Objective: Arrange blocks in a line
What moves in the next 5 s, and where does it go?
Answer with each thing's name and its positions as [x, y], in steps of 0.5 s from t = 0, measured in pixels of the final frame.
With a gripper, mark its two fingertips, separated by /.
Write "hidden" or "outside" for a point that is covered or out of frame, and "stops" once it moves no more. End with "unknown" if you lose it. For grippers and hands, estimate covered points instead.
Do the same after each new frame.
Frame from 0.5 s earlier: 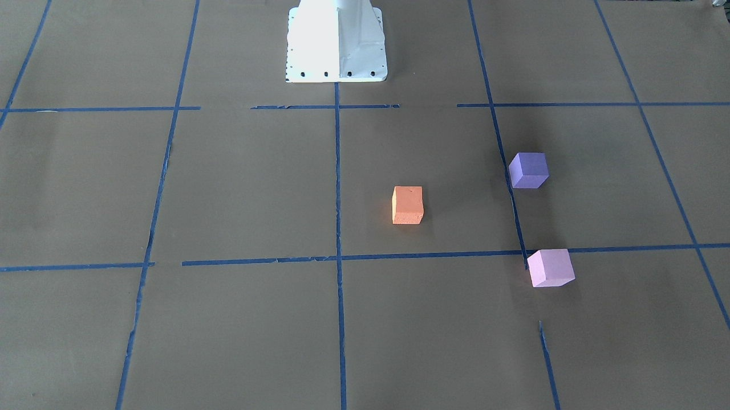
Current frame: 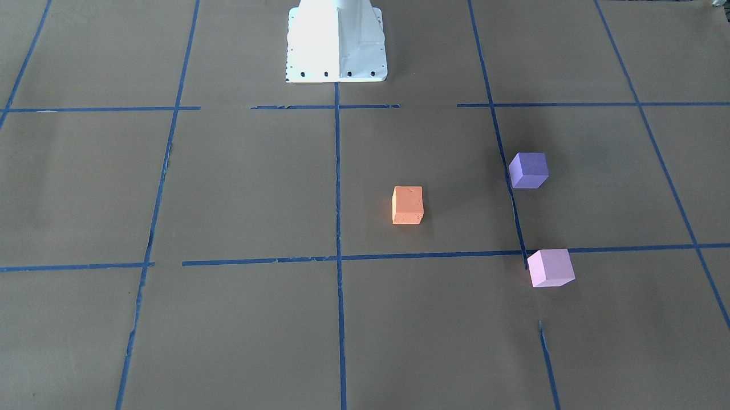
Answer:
orange block: [407, 205] [407, 205] [407, 205] [407, 205] [407, 205] [410, 206] [413, 208] [447, 211] [524, 218] [543, 221] [545, 222]
robot's left gripper: outside outside/[716, 184] [630, 215]/[584, 205] [483, 209]/[439, 204] [432, 207]/[390, 204] [424, 206]/[385, 204] [420, 209]/[385, 208] [451, 215]/[428, 213] [542, 224]/[517, 222] [554, 226]/[531, 225] [565, 223]/[526, 222]

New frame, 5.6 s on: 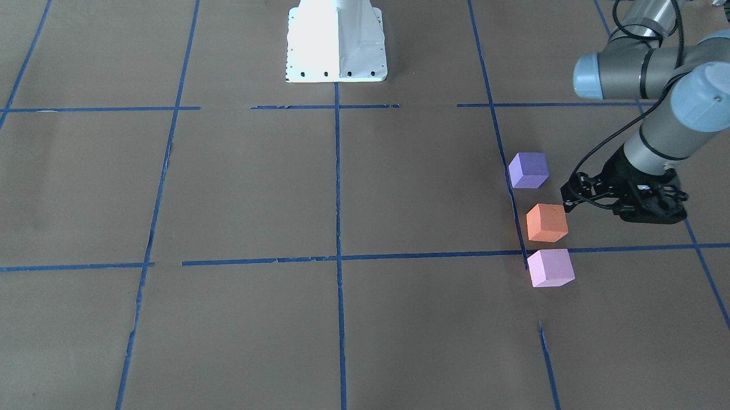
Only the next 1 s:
robot's left gripper: [611, 215]/[566, 211] outside/[714, 199] outside

